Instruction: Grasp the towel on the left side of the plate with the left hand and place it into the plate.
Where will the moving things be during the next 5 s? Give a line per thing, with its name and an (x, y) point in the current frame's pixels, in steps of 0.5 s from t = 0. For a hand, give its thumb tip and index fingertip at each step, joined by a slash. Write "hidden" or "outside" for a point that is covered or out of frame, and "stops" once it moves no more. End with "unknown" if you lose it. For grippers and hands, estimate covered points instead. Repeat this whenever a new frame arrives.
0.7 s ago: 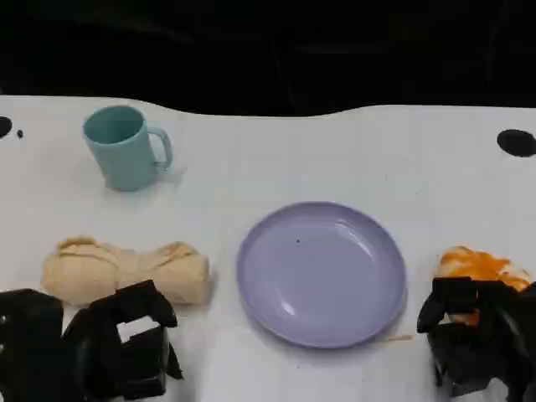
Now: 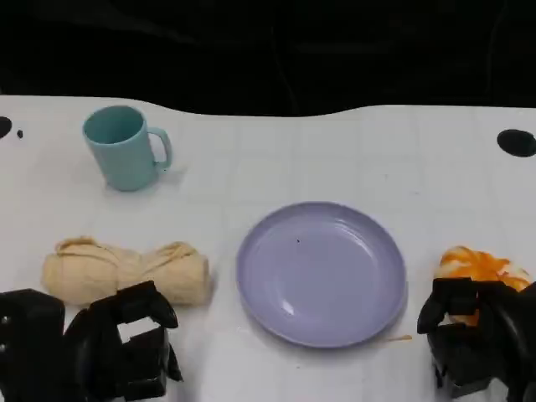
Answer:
rolled beige towel: (126, 273) (126, 273) (126, 273) (126, 273) (126, 273) (125, 272) (122, 265) (117, 259) (151, 230) (214, 184) (295, 193)
left robot hand: (164, 328)/(174, 325) (175, 327)/(177, 300) (186, 327)/(179, 276) (164, 323)/(162, 249) (143, 320)/(146, 222) (137, 308)/(147, 217) (136, 289)/(151, 225) (132, 282)/(146, 223) (171, 257)/(178, 189) (238, 214)/(237, 137) (306, 226)/(324, 147)
right robot hand: (431, 332)/(420, 330) (430, 332)/(420, 330) (429, 332)/(419, 330) (423, 334)/(412, 332) (417, 337)/(406, 335) (415, 338)/(405, 336) (416, 344)/(406, 343) (415, 348)/(404, 346) (414, 347)/(403, 345) stops

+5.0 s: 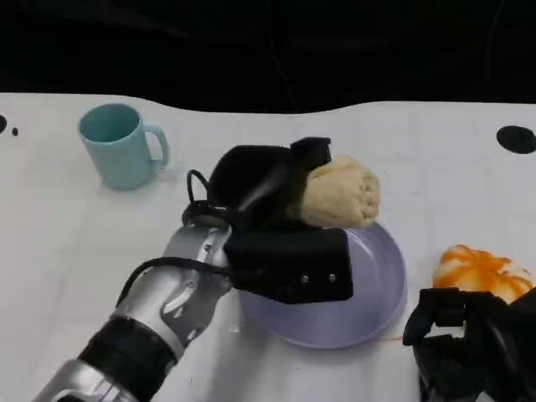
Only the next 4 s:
rolled beige towel: (295, 193) (298, 219) (302, 246) (304, 262) stops
left robot hand: (306, 226)/(324, 147) (293, 234)/(317, 155) (280, 241)/(310, 164) (254, 261)/(283, 185) (212, 293)/(234, 238) (177, 314)/(203, 304) (171, 332)/(190, 321) (168, 327)/(183, 313) (165, 325)/(180, 312)

